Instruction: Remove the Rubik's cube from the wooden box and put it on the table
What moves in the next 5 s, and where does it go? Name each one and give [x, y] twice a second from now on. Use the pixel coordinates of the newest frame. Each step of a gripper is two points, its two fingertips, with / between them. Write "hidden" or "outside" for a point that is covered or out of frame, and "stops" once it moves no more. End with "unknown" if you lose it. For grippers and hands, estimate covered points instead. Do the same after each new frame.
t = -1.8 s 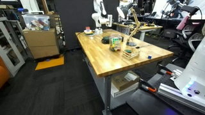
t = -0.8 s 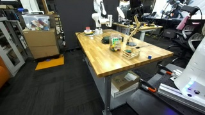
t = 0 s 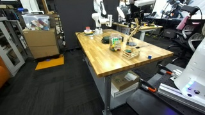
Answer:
gripper: [139, 25]/[130, 27] [138, 30]/[129, 31] [139, 31]/[130, 32] [140, 41]/[130, 41] [139, 40]/[130, 40] [136, 44]/[127, 43] [134, 50]/[125, 50] [132, 50]/[124, 49] [132, 50]/[124, 49] [132, 50]/[124, 50] [133, 50]/[125, 49]

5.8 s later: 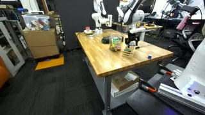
gripper: [136, 46]/[129, 48] [138, 45]/[132, 47] [137, 45]/[132, 47] [135, 46]/[129, 48] [131, 48]/[126, 50] stops

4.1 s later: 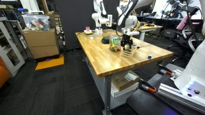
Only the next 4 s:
Rubik's cube: [127, 52] [127, 52] [127, 52] [127, 52] [128, 52] [128, 50] [124, 44] [121, 49] [119, 55]
gripper: [130, 49]/[124, 50] [130, 49]/[124, 50] [130, 48]/[125, 49] [131, 49]/[126, 50] [131, 51]/[126, 52] [129, 52]/[126, 52] [126, 41]/[125, 42] [122, 47]/[120, 48] [120, 56]/[118, 57]

